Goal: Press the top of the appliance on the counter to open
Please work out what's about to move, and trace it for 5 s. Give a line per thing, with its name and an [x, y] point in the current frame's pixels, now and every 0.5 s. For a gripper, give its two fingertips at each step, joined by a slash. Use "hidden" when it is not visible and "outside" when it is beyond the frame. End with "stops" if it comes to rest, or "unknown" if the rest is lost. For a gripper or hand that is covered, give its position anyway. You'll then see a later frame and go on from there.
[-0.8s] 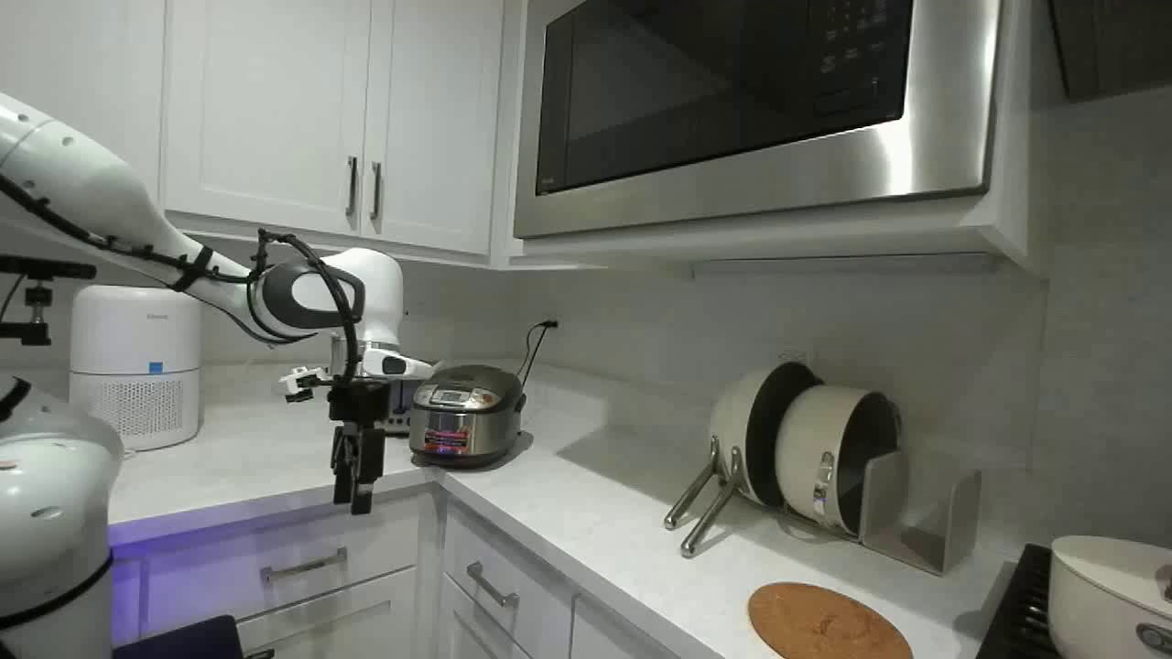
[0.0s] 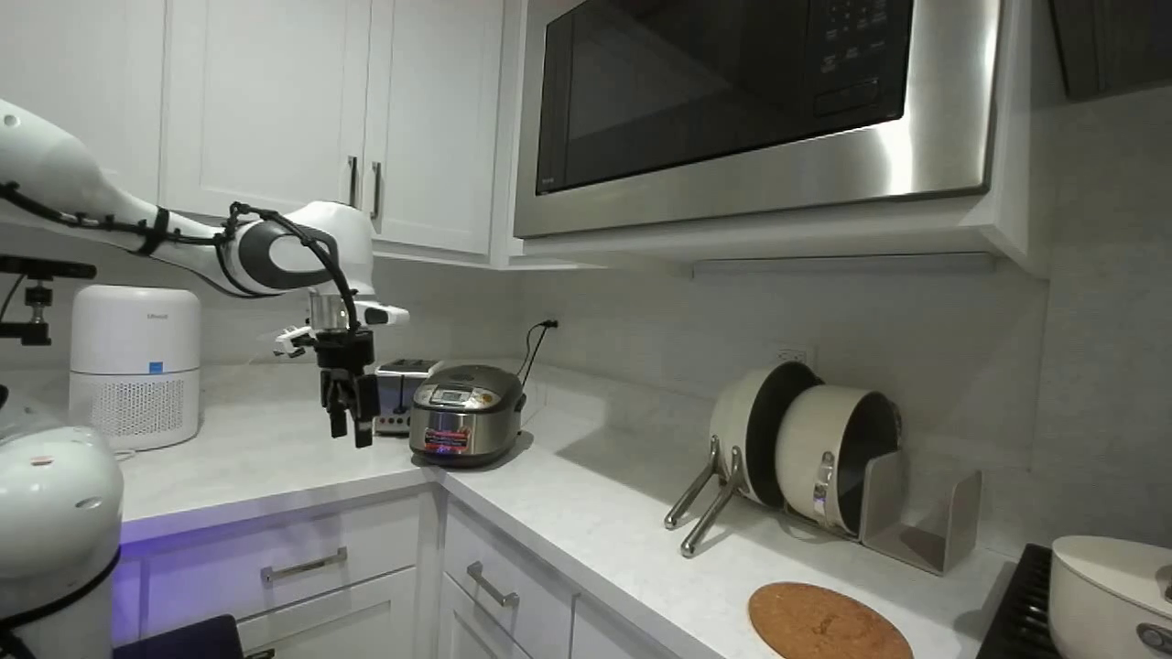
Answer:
gripper: [366, 445]/[342, 436] [377, 390]/[349, 382] [386, 365]/[355, 361] [401, 360]/[370, 357] [428, 355]/[398, 353] [444, 359]/[424, 357] [450, 362]/[447, 362] [455, 370]/[453, 369] [467, 371]/[466, 371] stops

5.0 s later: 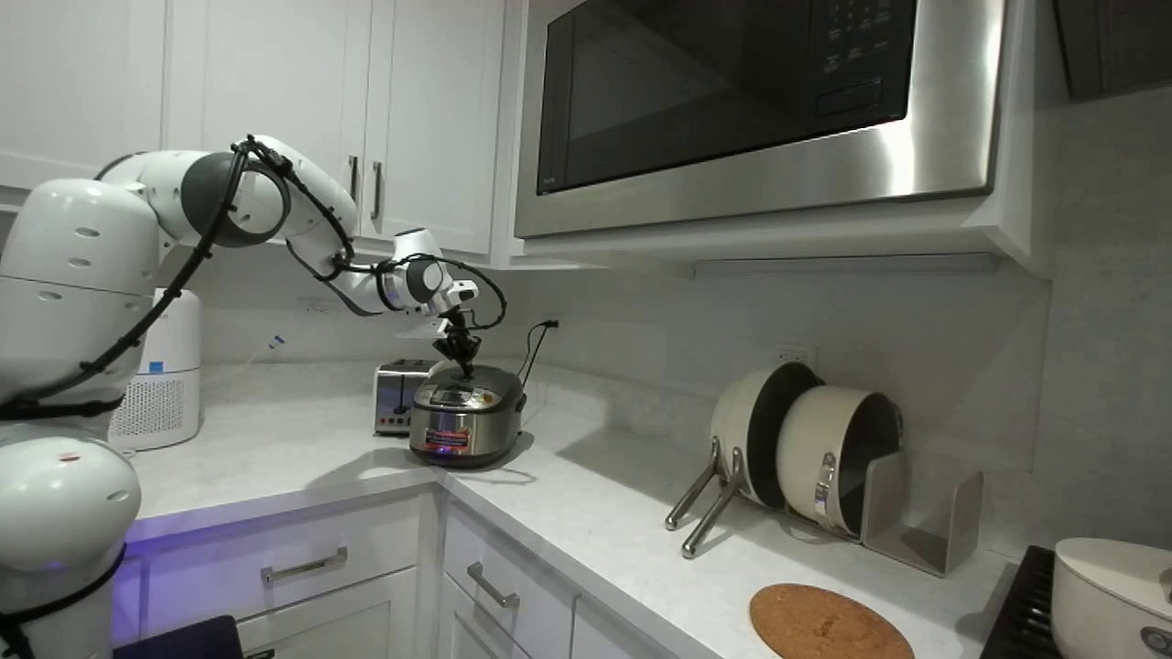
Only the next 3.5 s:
silver and black rice cooker: [465, 416] [465, 416] [465, 416] [465, 414] [469, 400] [472, 386] stops
gripper: [469, 371]/[468, 371] [465, 377]/[465, 377] [464, 377]/[464, 377] [463, 375]/[462, 375] [454, 345]/[453, 345] [442, 334]/[442, 334] [432, 315]/[432, 315] [422, 296]/[422, 296]

